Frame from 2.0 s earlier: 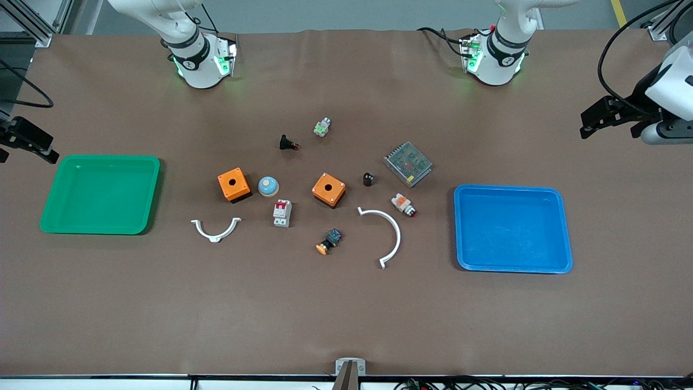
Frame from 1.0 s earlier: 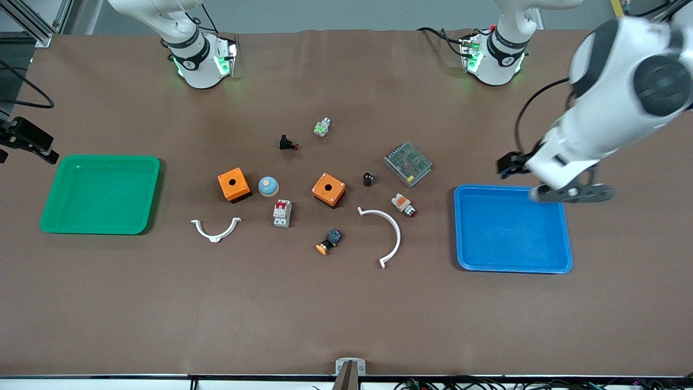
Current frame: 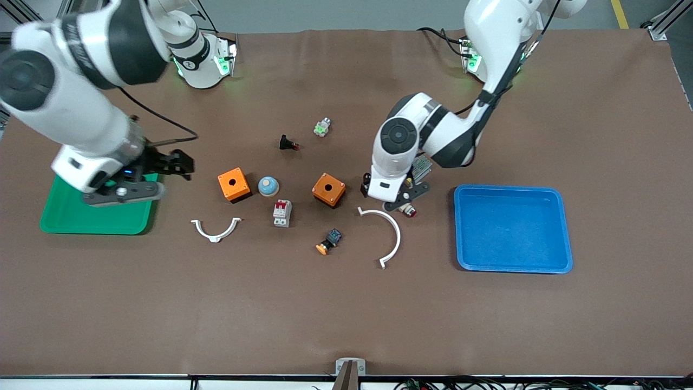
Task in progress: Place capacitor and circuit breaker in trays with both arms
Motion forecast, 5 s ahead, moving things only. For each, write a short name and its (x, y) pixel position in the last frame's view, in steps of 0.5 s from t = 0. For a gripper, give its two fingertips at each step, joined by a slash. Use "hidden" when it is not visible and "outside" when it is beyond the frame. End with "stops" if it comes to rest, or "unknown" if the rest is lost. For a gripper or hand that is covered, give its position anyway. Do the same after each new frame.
small black cylindrical capacitor: (368, 179) hidden hidden hidden hidden hidden (483, 221) (523, 223) stops
white circuit breaker with red switch: (283, 212) (283, 212) (283, 212) (283, 212) (283, 213) (269, 212) (186, 204) (108, 195) (100, 197) stops
robot's left gripper: (372, 193)/(396, 180) (361, 190)/(380, 177) (359, 188)/(374, 177) (362, 185)/(373, 177) (366, 187)/(374, 181) (421, 209)/(430, 202) (483, 222)/(491, 214) (527, 224)/(534, 217) (523, 228)/(529, 221) (522, 235)/(540, 219) (560, 218)/(594, 208)
robot's right gripper: (147, 182)/(189, 176) (230, 181)/(264, 176) (254, 195)/(285, 192) (265, 205)/(294, 204) (274, 208)/(291, 209) (272, 211)/(284, 211) (170, 196)/(184, 198) (78, 188)/(92, 188) (61, 195)/(74, 194) (80, 196)/(92, 196) (85, 191)/(97, 191)

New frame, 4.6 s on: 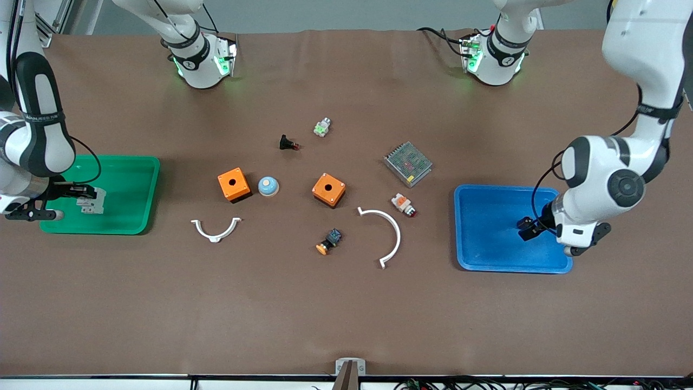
robot's left gripper: (524, 234)/(545, 218) (568, 214)/(604, 205) (601, 189)/(646, 185) (613, 150)/(662, 146) (586, 130)/(633, 127) (581, 118)/(628, 116) (577, 125)/(622, 123) (577, 129)/(622, 128) (580, 130)/(625, 128) (586, 139)/(632, 137) (585, 141)/(631, 140)
robot's right gripper: (80, 195)/(93, 195) (84, 190)/(97, 191) (58, 189)/(88, 190) (41, 168)/(74, 168) (46, 158)/(81, 157) (30, 151)/(67, 150) (20, 149)/(58, 148) (5, 153)/(50, 151) (22, 159)/(66, 160) (11, 157)/(55, 159) (12, 157)/(57, 158)

